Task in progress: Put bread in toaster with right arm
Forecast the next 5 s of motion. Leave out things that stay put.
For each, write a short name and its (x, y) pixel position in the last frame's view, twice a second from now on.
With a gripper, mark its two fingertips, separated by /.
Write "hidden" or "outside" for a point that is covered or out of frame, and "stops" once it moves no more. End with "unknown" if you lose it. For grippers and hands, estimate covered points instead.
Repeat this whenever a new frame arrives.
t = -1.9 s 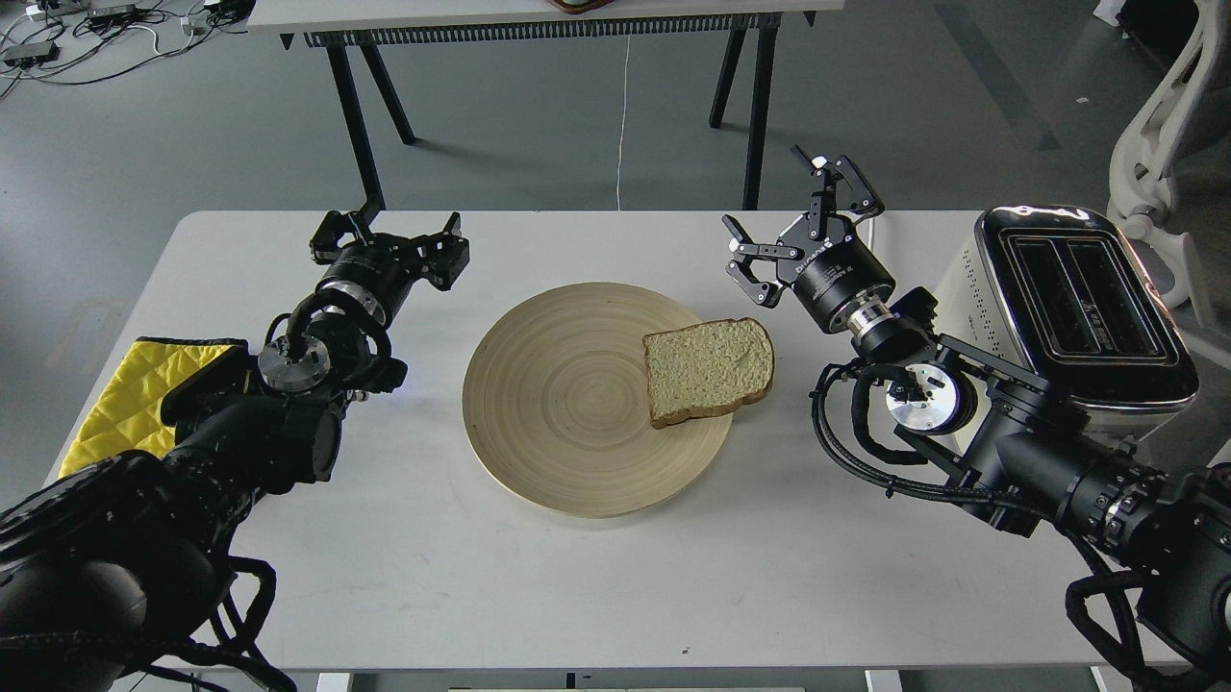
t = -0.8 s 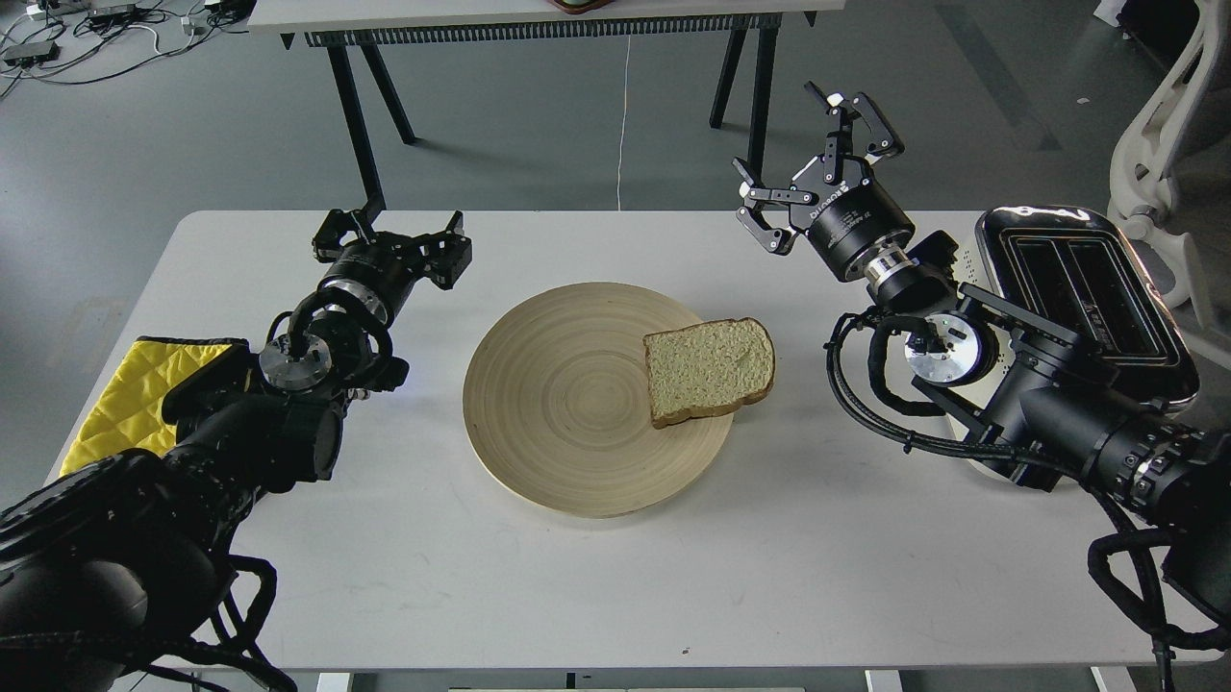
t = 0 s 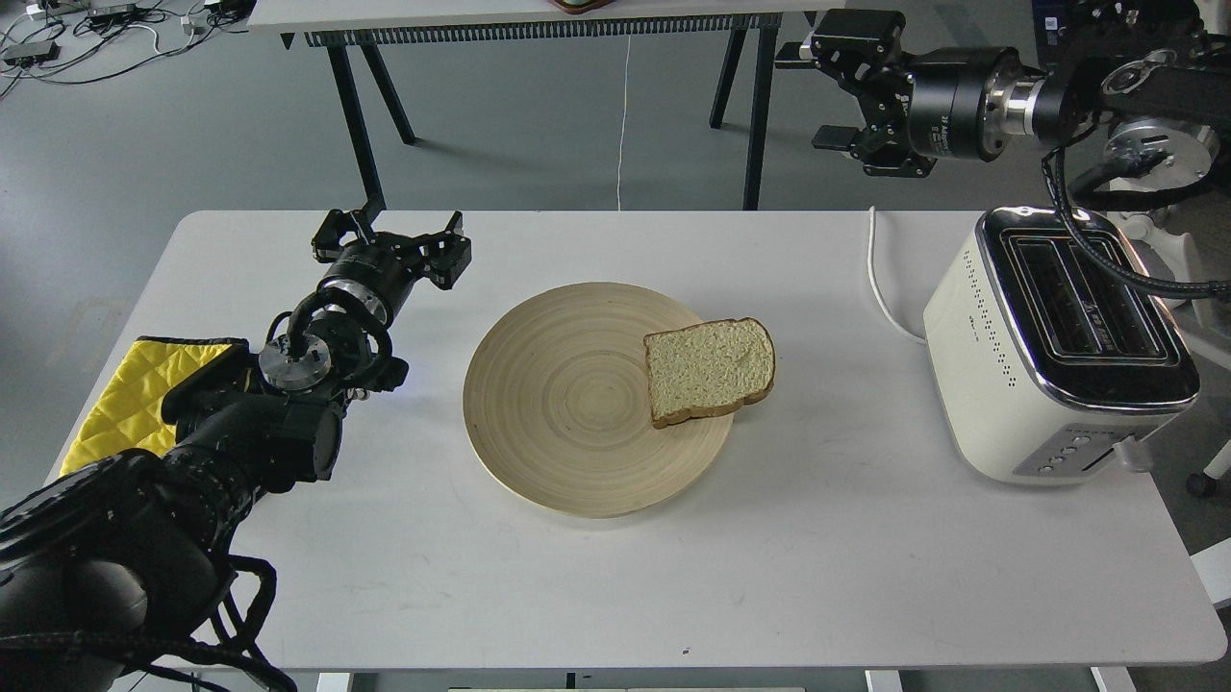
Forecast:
slice of bread: (708, 371) (708, 371) (708, 371) (708, 371) (708, 371) (708, 371) (708, 371) (708, 369) (691, 340) (674, 311) (729, 240)
robot's right gripper: (786, 67)/(820, 140) (811, 264)/(877, 285) (805, 331)/(870, 344) (761, 357)/(796, 368) (766, 362)/(786, 368) (756, 353)/(811, 371) (745, 374)/(775, 385) (754, 375)/(771, 381) (756, 367)/(765, 371) (725, 320)/(732, 324) (753, 175)/(759, 181)

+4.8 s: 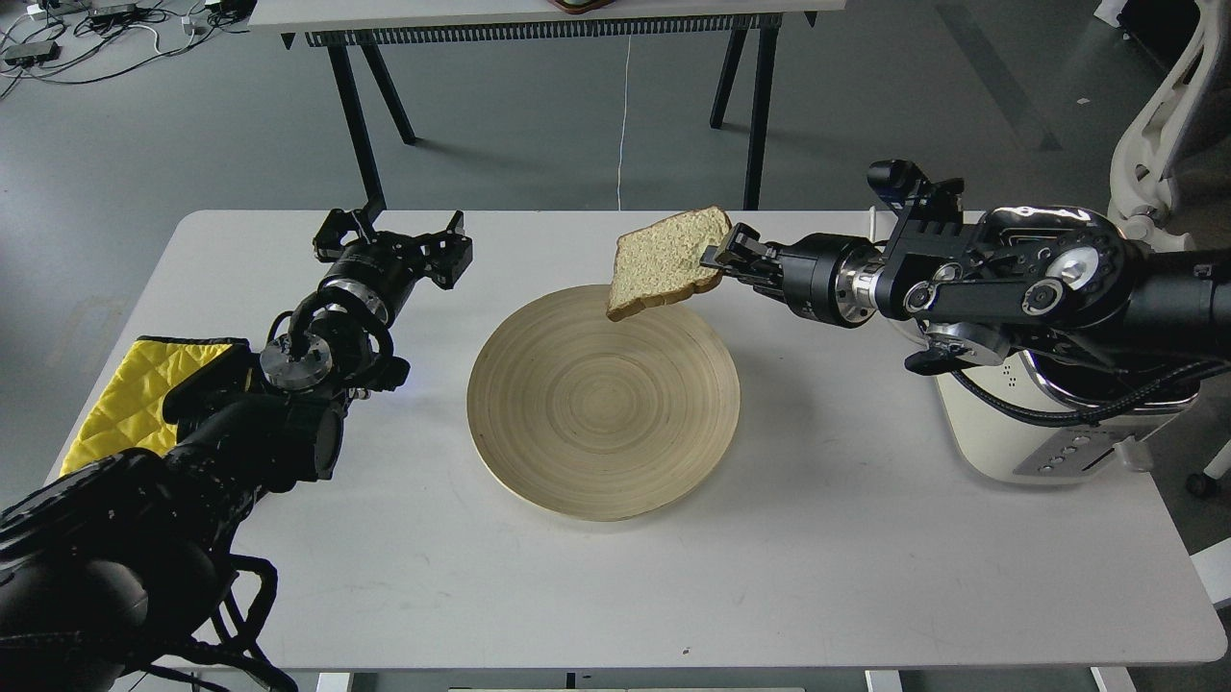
slice of bread: (667, 261) (832, 203) (996, 145) (1090, 183) (1129, 204) (1147, 234) (1130, 260) (1091, 277) (1054, 292) stops
robot's right gripper: (711, 259)/(717, 264) (884, 38)/(891, 44) (1075, 78)/(1086, 79) (1161, 194)/(1173, 196) (1205, 200)/(1218, 201) (1221, 222)/outside (1187, 262)/(1203, 264) (1136, 255)/outside (1031, 129)/(1102, 171) (772, 55)/(781, 137) (739, 132)/(709, 212)

